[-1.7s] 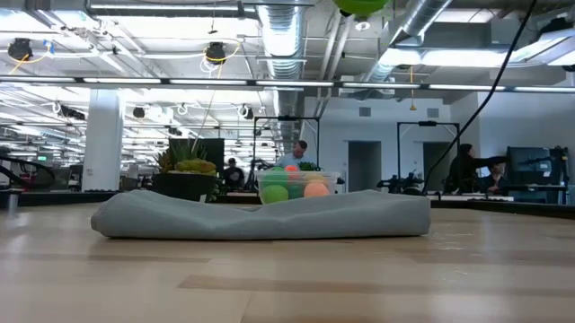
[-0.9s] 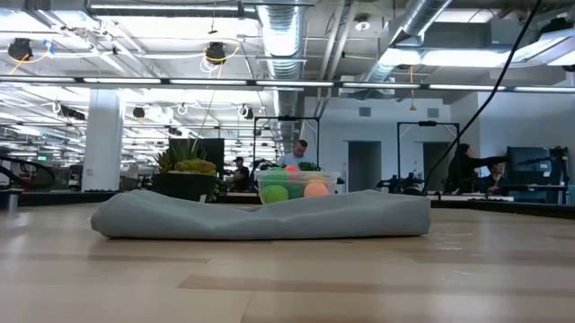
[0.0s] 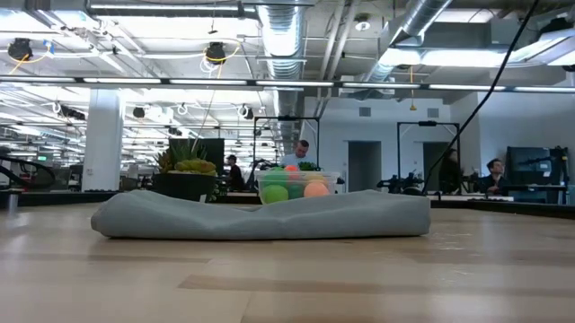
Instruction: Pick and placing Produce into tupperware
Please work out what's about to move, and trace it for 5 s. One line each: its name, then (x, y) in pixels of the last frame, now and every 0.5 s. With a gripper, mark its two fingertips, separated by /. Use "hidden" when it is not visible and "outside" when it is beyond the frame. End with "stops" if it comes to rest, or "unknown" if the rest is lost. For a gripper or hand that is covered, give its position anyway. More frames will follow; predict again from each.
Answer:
green toy fruit: hidden hidden hidden hidden (268, 61) (284, 81) (302, 117) (305, 141) (303, 153) (304, 156) (297, 171)
robot's right gripper: outside outside outside outside (240, 17)/(250, 36) (265, 77)/(276, 89) (292, 106)/(304, 113) (286, 151)/(299, 156) (288, 155)/(301, 158) stops

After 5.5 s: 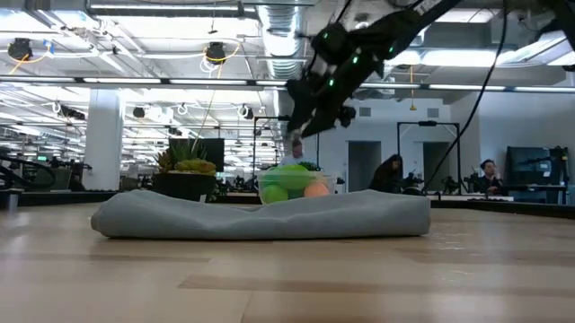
robot's left gripper: outside outside outside outside outside outside outside outside outside (189, 3)/outside (159, 27)/outside
robot's right gripper: (288, 136)/(301, 141) (301, 49)/(311, 61) outside/(364, 8) outside outside outside outside outside outside outside (489, 2)/(463, 31)

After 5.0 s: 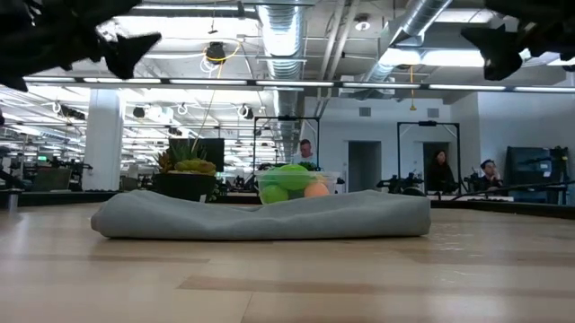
robot's left gripper: (159, 27)/outside (173, 55)/(165, 29) (170, 57)/(160, 29) (158, 50)/(144, 23) (158, 50)/(140, 22) (157, 49)/(138, 20) (159, 63)/(144, 38) (158, 73)/(138, 50) (156, 85)/(130, 63) stops
robot's right gripper: (489, 2)/(463, 31) (475, 19)/(453, 45) (480, 20)/(455, 47) (484, 20)/(457, 47) (475, 23)/(452, 48) (467, 43)/(447, 65) (453, 74)/(442, 92) stops

